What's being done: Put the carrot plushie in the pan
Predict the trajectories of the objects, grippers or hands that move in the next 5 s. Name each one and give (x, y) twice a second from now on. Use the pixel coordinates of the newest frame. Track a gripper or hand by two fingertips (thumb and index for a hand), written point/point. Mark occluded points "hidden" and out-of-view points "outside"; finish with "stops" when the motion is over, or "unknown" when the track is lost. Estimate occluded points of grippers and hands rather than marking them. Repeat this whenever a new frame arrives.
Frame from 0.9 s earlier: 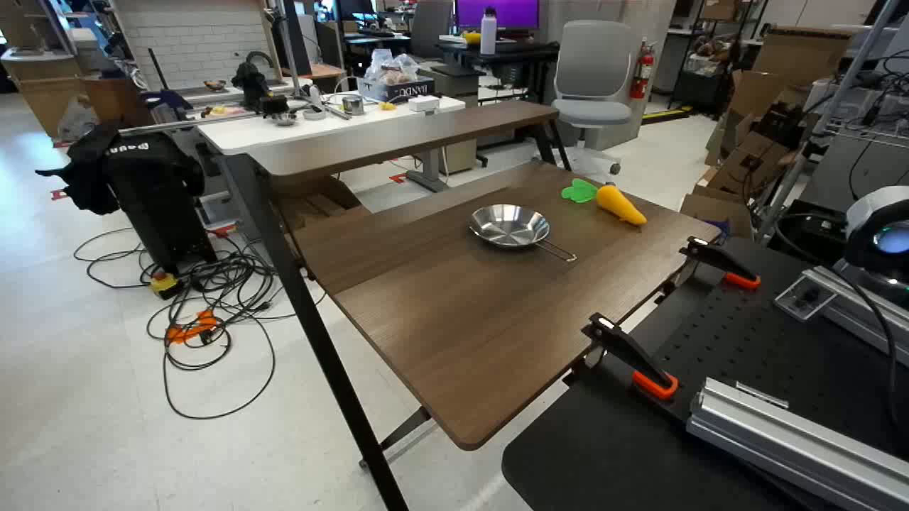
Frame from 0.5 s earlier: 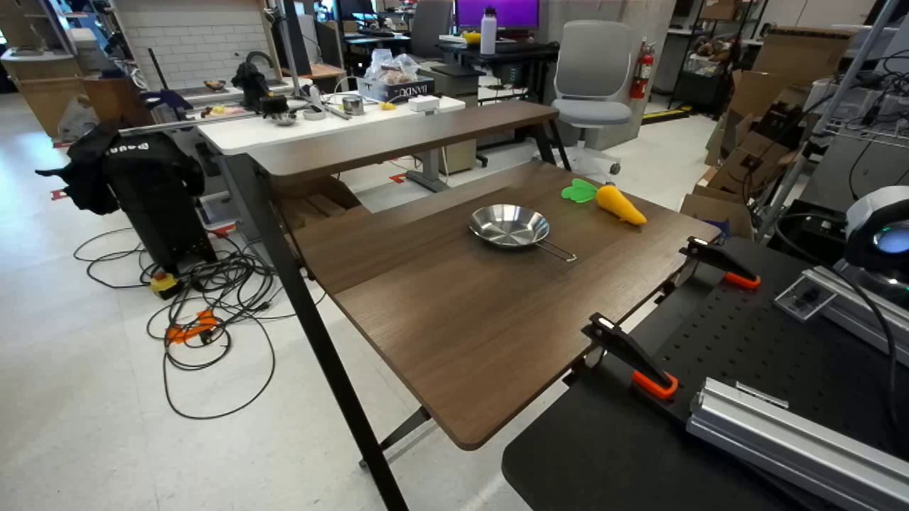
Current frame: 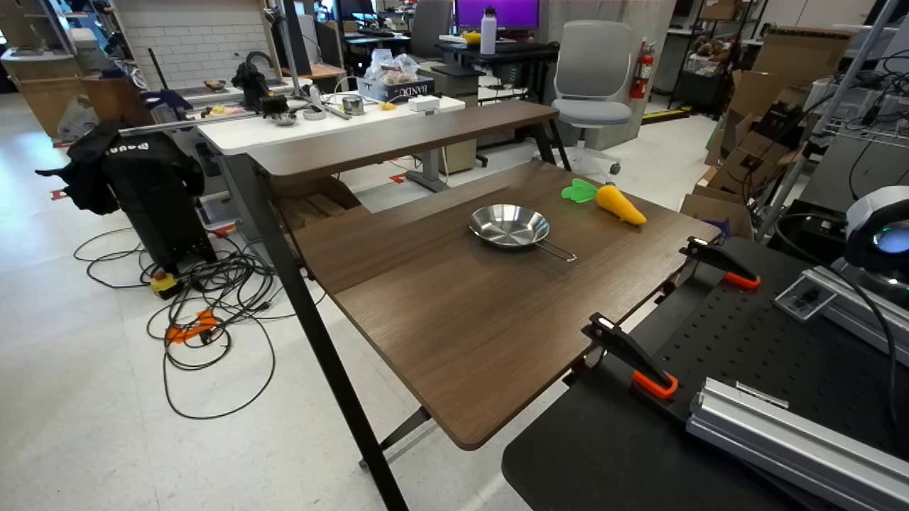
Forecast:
operator's hand: outside outside outside outside (892, 37)/(881, 62) (860, 58)/(849, 80) (832, 82)/(822, 102) (822, 96)/(811, 115) (822, 103)/(810, 121) (842, 88)/(829, 105) (875, 49)/(859, 69)
gripper: outside outside outside (747, 58)/(709, 69) (717, 117)/(681, 129) (688, 150)/(655, 164) (665, 168)/(633, 183) (650, 184)/(620, 200) (635, 200)/(617, 211) (622, 208)/(618, 210) (609, 198)/(606, 200)

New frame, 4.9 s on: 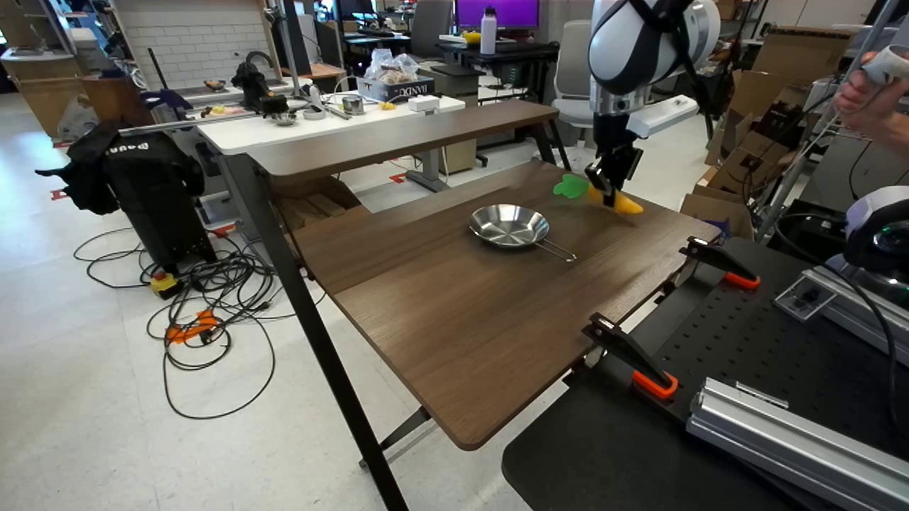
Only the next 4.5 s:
orange carrot plushie with green leaves: (599, 194) (576, 175) (544, 164) (518, 171) (513, 179) (511, 193) (510, 209) (508, 219) stops
operator's hand: (871, 55)/(855, 75) (887, 31)/(870, 51) (898, 15)/(879, 39) (889, 28)/(870, 52) (883, 30)/(866, 59) (888, 33)/(871, 58) (896, 37)/(879, 56) (900, 40)/(883, 55) outside outside
gripper: (614, 203)/(611, 205) (590, 183)/(587, 185) (559, 172)/(555, 175) (533, 180)/(529, 183) (529, 187)/(522, 194) (539, 180)/(517, 198) (542, 176)/(516, 197) (546, 168)/(520, 189) (556, 148)/(528, 169) (565, 136)/(536, 156)

